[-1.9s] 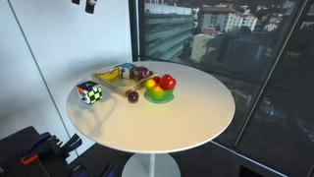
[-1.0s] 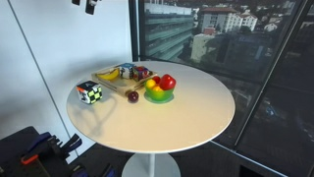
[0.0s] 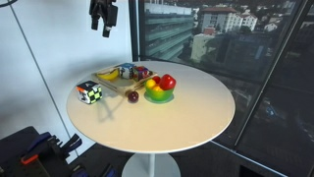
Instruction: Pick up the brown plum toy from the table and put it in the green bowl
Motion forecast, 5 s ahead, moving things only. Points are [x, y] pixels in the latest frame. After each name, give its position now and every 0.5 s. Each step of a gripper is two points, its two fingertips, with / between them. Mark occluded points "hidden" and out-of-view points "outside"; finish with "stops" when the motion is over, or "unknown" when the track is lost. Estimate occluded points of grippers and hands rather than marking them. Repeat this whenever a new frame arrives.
gripper: [104, 37]/[94, 30] [110, 50]/[102, 45] [118, 58]/[109, 54] [128, 63]/[118, 59] [131, 64]/[121, 59] [131, 65]/[121, 61] [136, 79]/[126, 73] [138, 90]/[128, 84] [141, 95]/[131, 88] stops

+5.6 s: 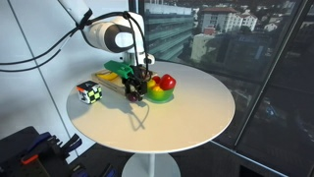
dark brown plum toy: [133, 97] [133, 97] [134, 94] [139, 85] [148, 77] [154, 79] [153, 82] stops
gripper: [140, 100]/[129, 93] [137, 101]/[130, 97] [136, 99]/[129, 94] [141, 89]/[134, 85] [151, 82]/[144, 77] [156, 83]/[150, 78] [159, 87]/[149, 80] [156, 86]/[146, 79] [150, 82]/[140, 75] [138, 80]/[127, 73] [125, 79]/[113, 73]

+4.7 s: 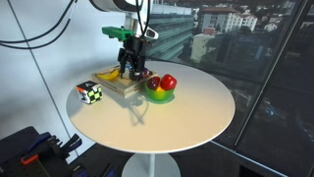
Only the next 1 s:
gripper: [133, 80]/[122, 74] [123, 78]/[110, 73] [119, 71]/[105, 66]

